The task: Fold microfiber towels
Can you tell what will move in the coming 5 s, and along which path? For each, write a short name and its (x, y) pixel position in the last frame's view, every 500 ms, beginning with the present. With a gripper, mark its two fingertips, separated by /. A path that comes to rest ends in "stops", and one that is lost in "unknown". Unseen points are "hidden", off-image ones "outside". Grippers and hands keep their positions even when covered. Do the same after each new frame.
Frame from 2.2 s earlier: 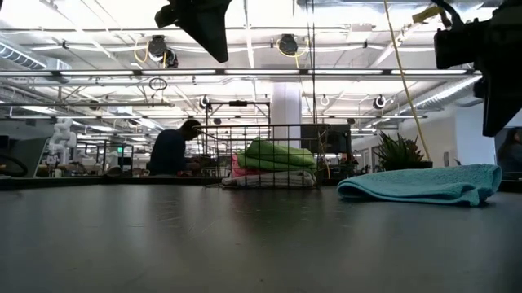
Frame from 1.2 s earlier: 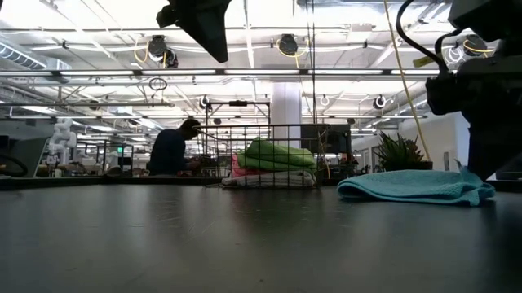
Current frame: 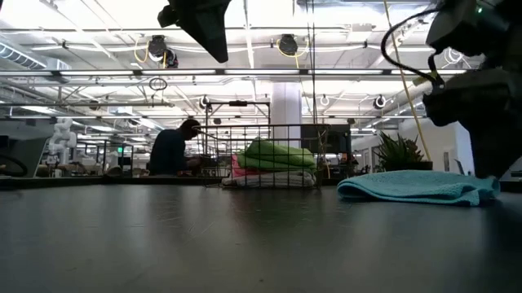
blue microfiber towel: (421, 187) (422, 185) (423, 182) (425, 181) (426, 182) (426, 182) (415, 183) (368, 186) (357, 183) (351, 183) (346, 183)
left gripper: (221, 63)/(227, 60) (224, 62)/(230, 59) (227, 61)/(234, 58) (262, 72)/(269, 69) (328, 113)/(335, 109) (314, 111)/(319, 108) (255, 77)/(260, 74) (217, 50)/(222, 47) (219, 50)/(223, 48) (219, 50)/(223, 48) (225, 58)/(229, 55)
right gripper: (489, 186)/(479, 179) (466, 175)/(457, 170) (442, 164)/(435, 160) (425, 147)/(419, 145) (426, 131)/(420, 128) (421, 151)/(415, 148) (399, 185)/(392, 181) (350, 184)/(342, 179) (349, 163)/(341, 157) (359, 175)/(353, 170) (367, 173)/(362, 168)

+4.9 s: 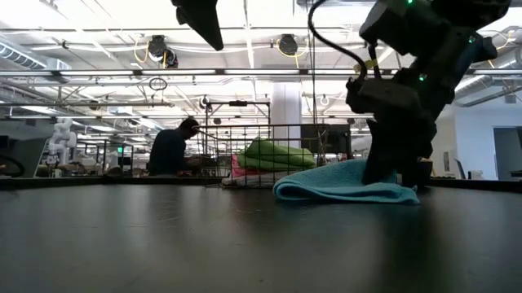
blue microfiber towel: (346, 183) (346, 183) (346, 183) (346, 183) (346, 183) (345, 183) (351, 183) (344, 182) (324, 182) (314, 183) (311, 184)
left gripper: (219, 50)/(223, 48) (248, 87)/(253, 84) (278, 124)/(283, 120) (291, 145)/(297, 140) (301, 163)/(307, 156) (295, 176)/(305, 169) (292, 184)/(302, 177) (287, 168)/(292, 164) (270, 163)/(275, 160) (260, 168)/(265, 165) (257, 170)/(263, 165)
right gripper: (367, 186)/(362, 181) (367, 123)/(362, 118) (367, 61)/(362, 56) (373, 58)/(368, 53) (381, 70)/(376, 65) (378, 69)/(372, 65) (376, 69)/(370, 64) (385, 84)/(380, 80) (384, 116)/(379, 112) (367, 122)/(362, 118) (347, 108)/(342, 104)

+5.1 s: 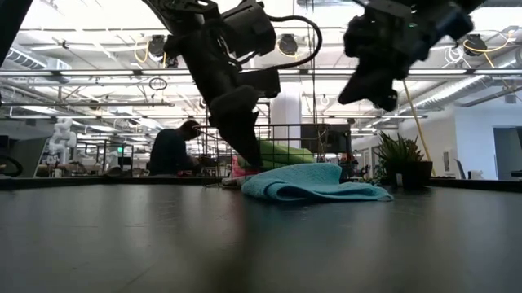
blue microfiber towel: (310, 184) (310, 184) (310, 184) (311, 183) (311, 184) (305, 182) (292, 182) (282, 184) stops
left gripper: (257, 170)/(263, 165) (194, 118)/(204, 115) (147, 80)/(155, 76) (147, 77)/(155, 74) (147, 77)/(156, 73) (148, 77)/(156, 73) (148, 77)/(156, 73) (160, 86)/(168, 82) (200, 123)/(207, 119) (240, 175)/(245, 171) (254, 178)/(260, 173)
right gripper: (343, 105)/(338, 102) (317, 115)/(313, 112) (327, 159)/(322, 156) (338, 167)/(330, 164) (336, 174)/(330, 170) (313, 157)/(307, 153) (294, 146)/(289, 142) (291, 141)/(287, 137) (310, 147)/(306, 143) (312, 170)/(307, 166) (319, 182)/(312, 177)

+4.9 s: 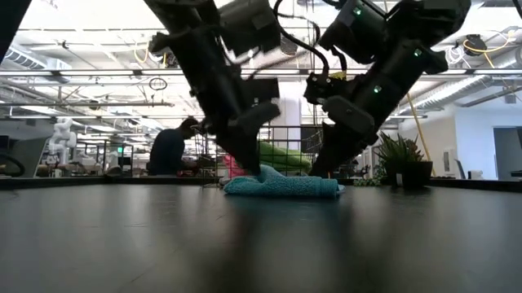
blue microfiber towel: (282, 184) (283, 185) (259, 186) (244, 186) (231, 186) (212, 186) (215, 186) (215, 186) (206, 188) stops
left gripper: (255, 176)/(260, 171) (250, 187)/(262, 181) (216, 196)/(226, 192) (197, 200)/(206, 196) (176, 199)/(186, 196) (154, 194)/(164, 190) (203, 153)/(210, 151) (230, 155)/(234, 153) (198, 181)/(204, 177) (190, 177)/(193, 174) (184, 133)/(173, 130)
right gripper: (316, 181)/(309, 177) (331, 184)/(325, 177) (328, 163)/(322, 158) (304, 163)/(299, 159) (292, 178)/(286, 172) (290, 184)/(283, 175) (280, 160)/(275, 155) (287, 162)/(281, 156) (288, 162)/(282, 157) (287, 158)/(281, 152) (257, 118)/(253, 112)

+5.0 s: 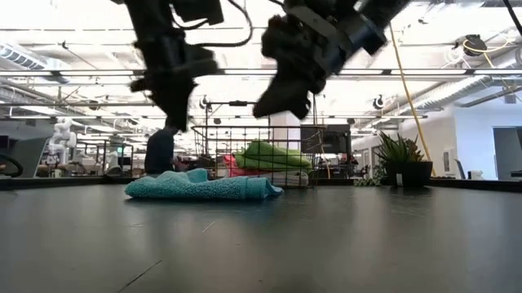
blue microfiber towel: (203, 186) (203, 186) (203, 186) (206, 186) (207, 186) (206, 186) (214, 143) (213, 84) (240, 81) (285, 110) (270, 148)
left gripper: (184, 133)/(173, 130) (173, 137)/(155, 137) (178, 164)/(150, 169) (195, 175)/(162, 179) (195, 179)/(172, 180) (190, 183)/(180, 181) (212, 123)/(206, 121) (220, 57)/(215, 55) (243, 57)/(238, 56) (286, 86)/(281, 85) (254, 140)/(248, 139)
right gripper: (257, 118)/(253, 112) (285, 103)/(280, 99) (296, 77)/(291, 73) (300, 75)/(295, 71) (299, 76)/(293, 71) (297, 76)/(291, 70) (316, 79)/(311, 76) (328, 81)/(323, 78) (331, 82)/(326, 79) (335, 84)/(330, 81) (335, 84)/(330, 81)

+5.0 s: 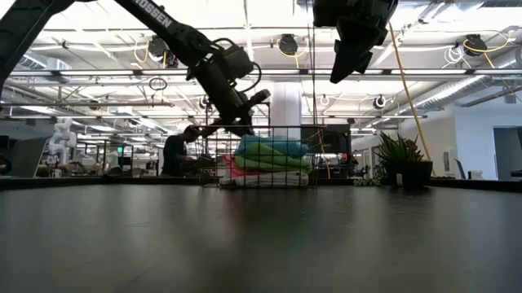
blue microfiber towel: (270, 148) (268, 145) (267, 150) (267, 150) (268, 147) (259, 149) stops
wire basket of folded towels: (259, 157) (253, 157) (253, 157) (253, 157) (252, 156) (238, 156) stops
left gripper: (254, 140)/(248, 139) (262, 136)/(256, 135) (254, 133)/(242, 137) (259, 123)/(248, 125) (239, 148)/(235, 149) (243, 129)/(239, 129) (210, 63)/(207, 64) (158, 58)/(158, 54) (131, 74)/(134, 68) (120, 78)/(124, 72) (110, 82)/(114, 77)
right gripper: (335, 84)/(330, 81) (335, 84)/(330, 81) (339, 80)/(334, 77) (337, 78)/(332, 76) (336, 78)/(331, 75) (334, 77)/(329, 74) (356, 49)/(352, 46) (382, 33)/(379, 28) (388, 39)/(385, 33) (384, 44)/(381, 39) (380, 50)/(378, 44)

